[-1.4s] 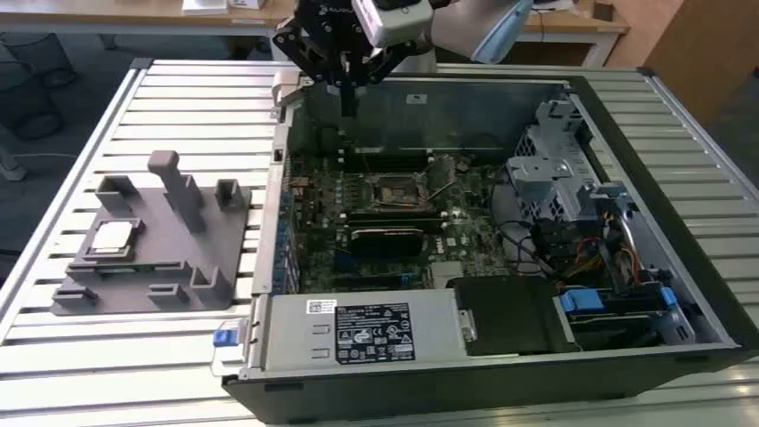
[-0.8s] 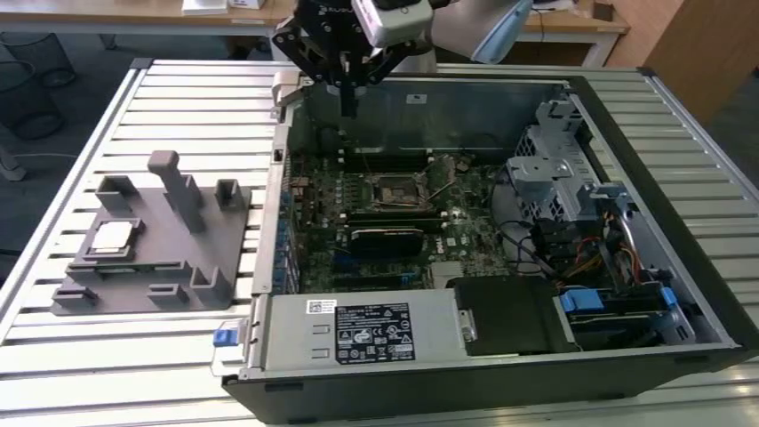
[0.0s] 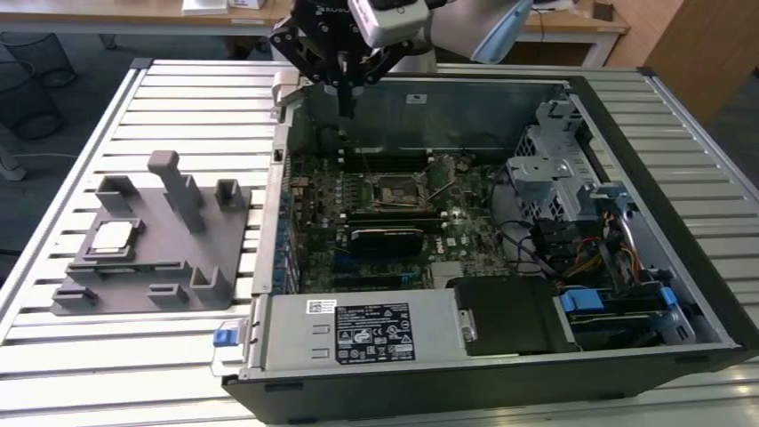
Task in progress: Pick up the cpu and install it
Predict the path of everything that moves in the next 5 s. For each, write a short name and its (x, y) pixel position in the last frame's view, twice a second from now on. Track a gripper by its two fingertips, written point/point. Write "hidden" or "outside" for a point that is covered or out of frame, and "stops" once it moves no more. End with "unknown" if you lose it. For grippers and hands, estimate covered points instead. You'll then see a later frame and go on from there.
gripper: (347, 125)/(347, 125) (345, 125)/(344, 125) (342, 125)/(342, 125) (340, 125)/(340, 125) (339, 125)/(338, 125) (337, 125)/(336, 125) (335, 126)/(334, 126) (333, 126)/(332, 126) (331, 126)/(330, 126) stops

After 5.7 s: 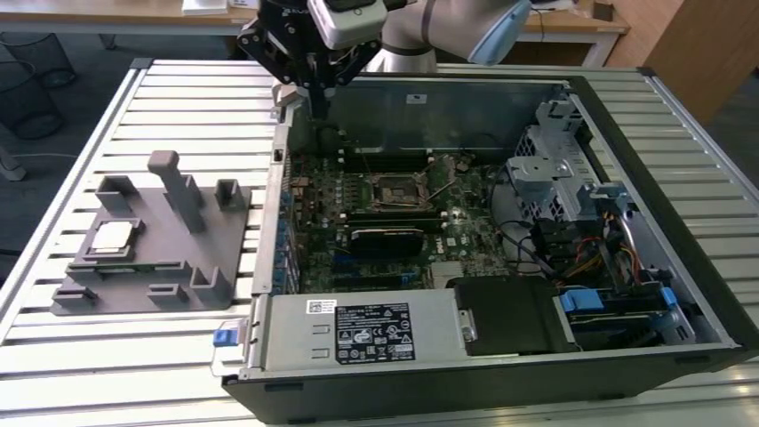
gripper: (322, 126)/(322, 126) (319, 126)/(319, 126) (315, 127)/(315, 127) (312, 127)/(311, 127) (308, 127)/(307, 127) (304, 127)/(303, 127) (300, 127)/(299, 127) (296, 127)/(295, 127) (291, 128)/(291, 128) (287, 128)/(286, 128) (282, 128)/(282, 128)

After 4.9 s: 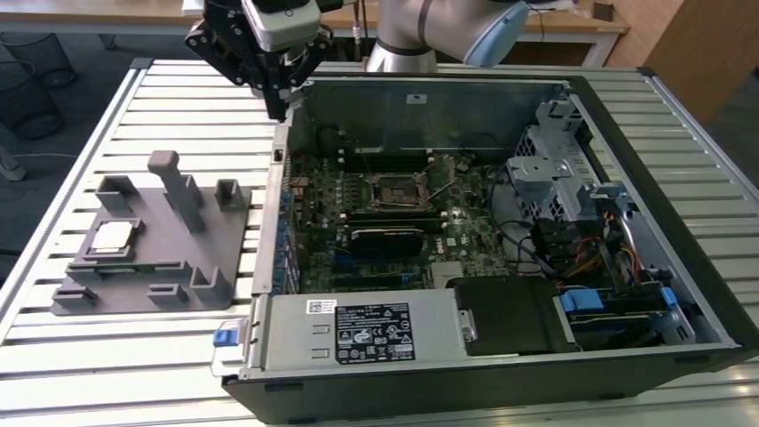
gripper: (283, 128)/(282, 128) (278, 128)/(278, 128) (274, 128)/(273, 128) (269, 129)/(269, 129) (264, 129)/(264, 129) (259, 129)/(259, 129) (253, 129)/(253, 129) (248, 130)/(247, 130) (243, 130)/(242, 130) (238, 130)/(237, 130) (234, 131)/(233, 131)

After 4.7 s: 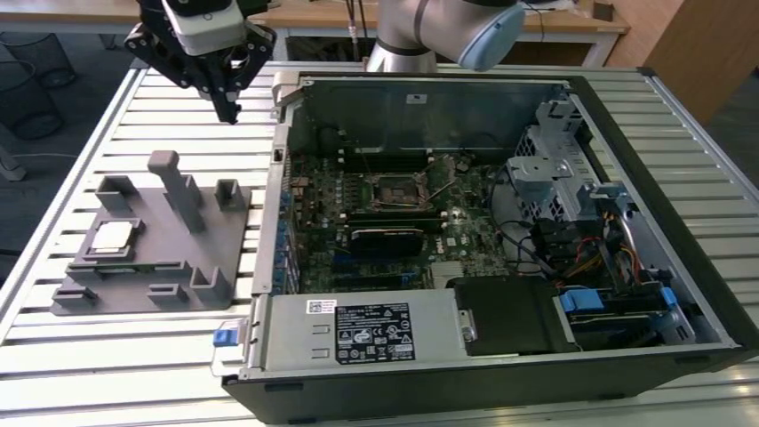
gripper: (236, 131)/(236, 131) (232, 131)/(231, 131) (228, 132)/(227, 132) (223, 132)/(222, 132) (218, 133)/(217, 133) (212, 133)/(212, 133) (207, 134)/(206, 134) (201, 134)/(201, 134) (197, 135)/(196, 135) (191, 135)/(190, 135) (180, 136)/(180, 136)

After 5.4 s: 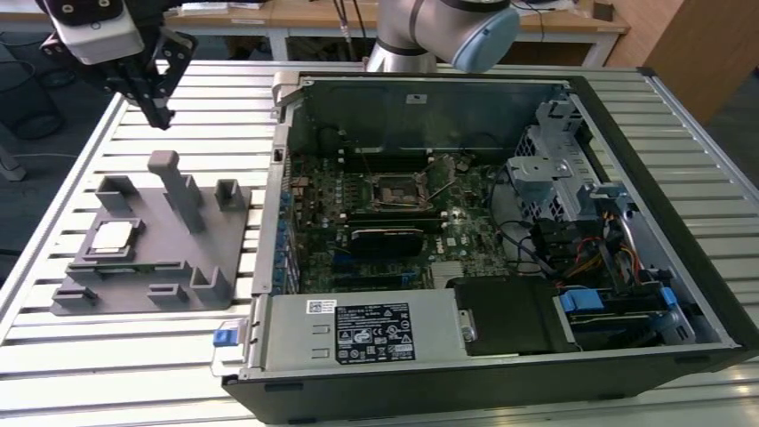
gripper: (172, 136)/(171, 136) (162, 137)/(161, 137) (150, 138)/(149, 138) (137, 139)/(136, 139) (128, 142)/(127, 142) (128, 144)/(127, 144) (112, 146)/(111, 146) (92, 147)/(92, 147) (76, 148)/(75, 148) (62, 149)/(62, 149) (56, 149)/(56, 149)

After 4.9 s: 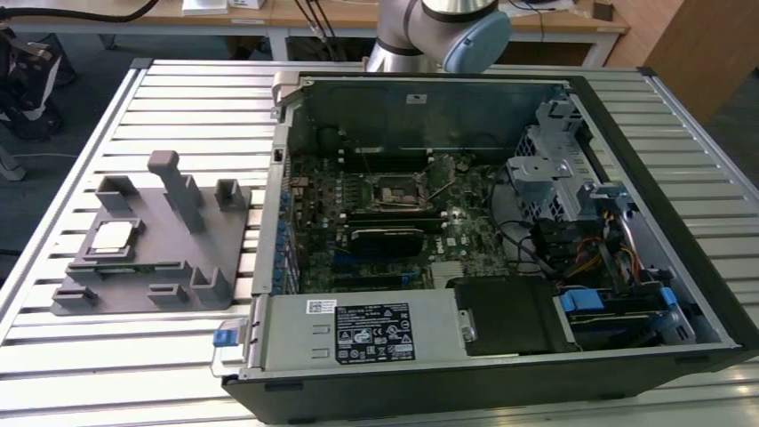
gripper: (57, 149)/(56, 149) (56, 149)/(55, 149) (56, 149)/(55, 149) (56, 150)/(55, 150) (59, 155)/(59, 155) (67, 159)/(58, 159) (78, 162)/(52, 163) (86, 166)/(51, 169) (89, 171)/(51, 174) stops

